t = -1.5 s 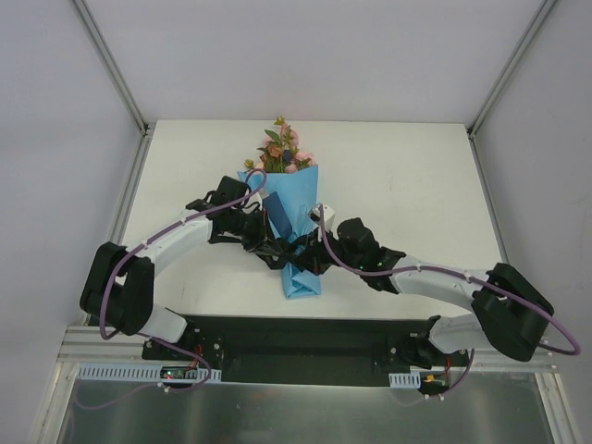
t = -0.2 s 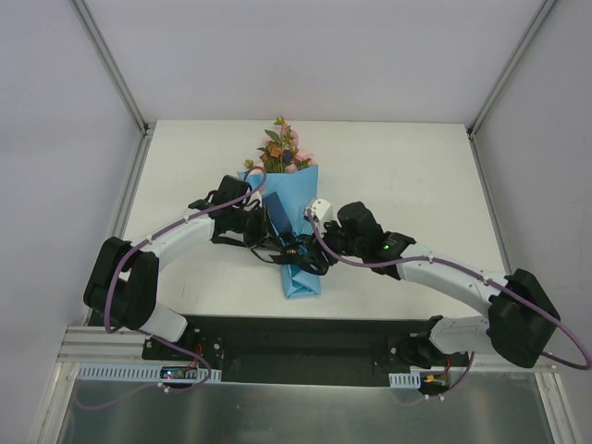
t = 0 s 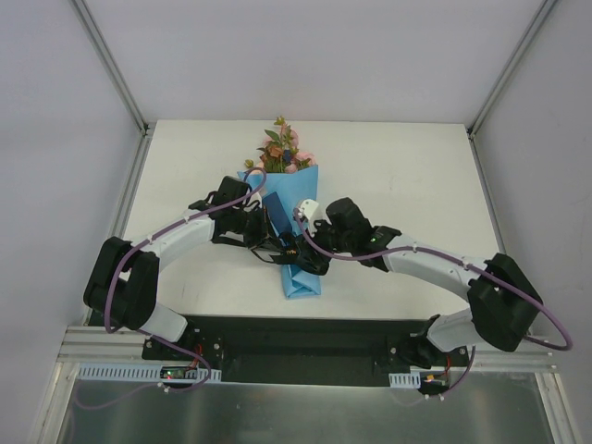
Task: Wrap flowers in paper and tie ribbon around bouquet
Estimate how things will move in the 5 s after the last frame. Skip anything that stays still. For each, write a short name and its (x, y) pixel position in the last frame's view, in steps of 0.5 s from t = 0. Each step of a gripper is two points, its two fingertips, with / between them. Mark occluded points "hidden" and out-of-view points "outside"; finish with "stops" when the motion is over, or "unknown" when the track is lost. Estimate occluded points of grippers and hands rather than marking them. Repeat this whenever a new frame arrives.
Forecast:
black ribbon with gold lettering: (279, 253) (280, 252) (280, 251) (287, 250) stops
robot's left gripper: (285, 249)/(285, 249) (285, 249)/(285, 249) (281, 247)/(281, 247) (280, 250)/(280, 250) (273, 251)/(273, 251) (268, 254)/(268, 254) (262, 256)/(262, 256) (253, 259)/(256, 258) (275, 218)/(279, 217) (292, 228)/(298, 229) (295, 234)/(297, 234)
robot's right gripper: (297, 259)/(305, 246) (298, 258)/(300, 255) (305, 250)/(305, 250) (358, 250)/(358, 250) (334, 250)/(351, 243) (302, 248)/(309, 241) (304, 248)/(307, 245) (299, 244)/(299, 244) (301, 252)/(301, 252) (300, 249)/(301, 249) (300, 248)/(300, 247)

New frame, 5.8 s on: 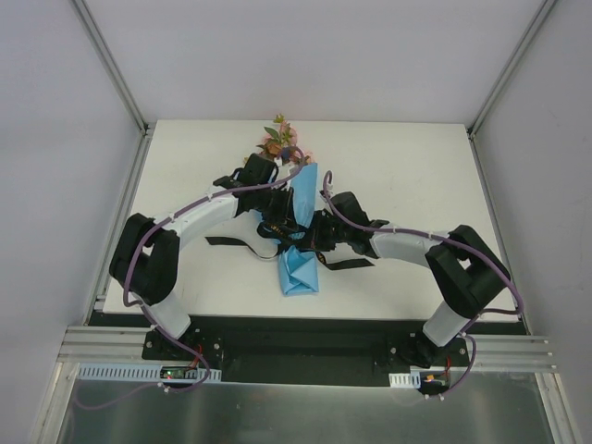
robot's left gripper: (299, 229)/(299, 229) (296, 237)/(296, 237) (295, 241)/(295, 241) (295, 243)/(295, 243) (297, 243)/(297, 243) (299, 244)/(299, 244) stops
robot's right gripper: (297, 246)/(297, 246) (297, 235)/(297, 235) (292, 234)/(292, 235) (296, 238)/(303, 244) (304, 240)/(315, 246) (303, 235)/(313, 242) (305, 247)/(311, 253) (305, 252)/(312, 259) (308, 255)/(309, 256) (306, 246)/(308, 247) (309, 242)/(313, 246)

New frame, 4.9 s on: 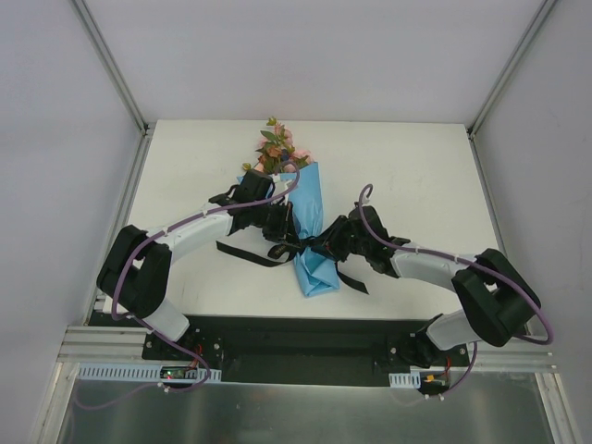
robot's left gripper: (302, 244)/(302, 244) (303, 242)/(303, 242) (303, 246)/(303, 246) (303, 246)/(303, 246) (303, 246)/(303, 246) (303, 245)/(303, 245) (305, 247)/(305, 247) (299, 242)/(302, 243) (297, 222)/(301, 223) (301, 235)/(307, 236) (303, 244)/(304, 244)
robot's right gripper: (308, 243)/(312, 247) (309, 240)/(309, 240) (303, 233)/(305, 236) (307, 235)/(312, 242) (303, 238)/(311, 247) (304, 238)/(312, 247) (301, 236)/(306, 242) (304, 234)/(304, 234) stops

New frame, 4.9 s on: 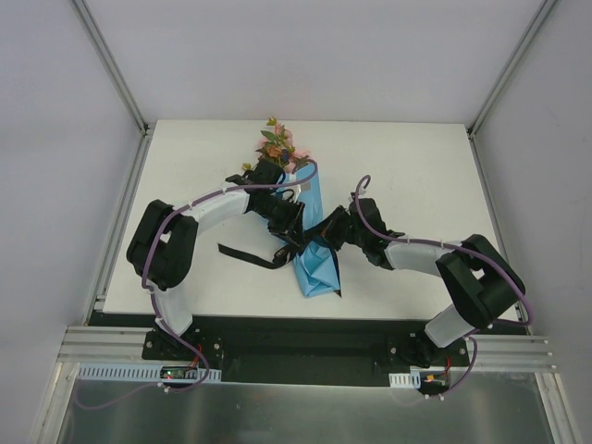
robot's left gripper: (301, 244)/(306, 245) (304, 240)/(304, 240) (305, 236)/(305, 236) (311, 218)/(311, 218) (310, 219)/(310, 219) (313, 221)/(313, 221) (314, 221)/(314, 221) (312, 218)/(314, 218) (294, 223)/(302, 222) (280, 235)/(295, 232) (292, 235)/(299, 233)
robot's right gripper: (304, 233)/(304, 233) (305, 237)/(310, 243) (307, 241)/(307, 241) (310, 247)/(310, 247) (314, 245)/(316, 246) (317, 235)/(331, 235) (305, 223)/(322, 220) (306, 225)/(309, 224) stops

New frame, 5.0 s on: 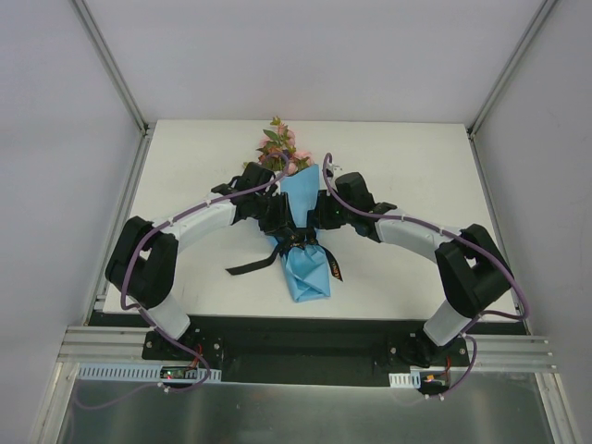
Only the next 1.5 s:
robot's left gripper: (293, 235)/(299, 233) (290, 244)/(290, 244) (268, 267)/(268, 267) (258, 274)/(258, 274)
robot's right gripper: (309, 221)/(311, 221) (312, 221)/(312, 221) (322, 232)/(322, 232) (331, 236)/(331, 236)

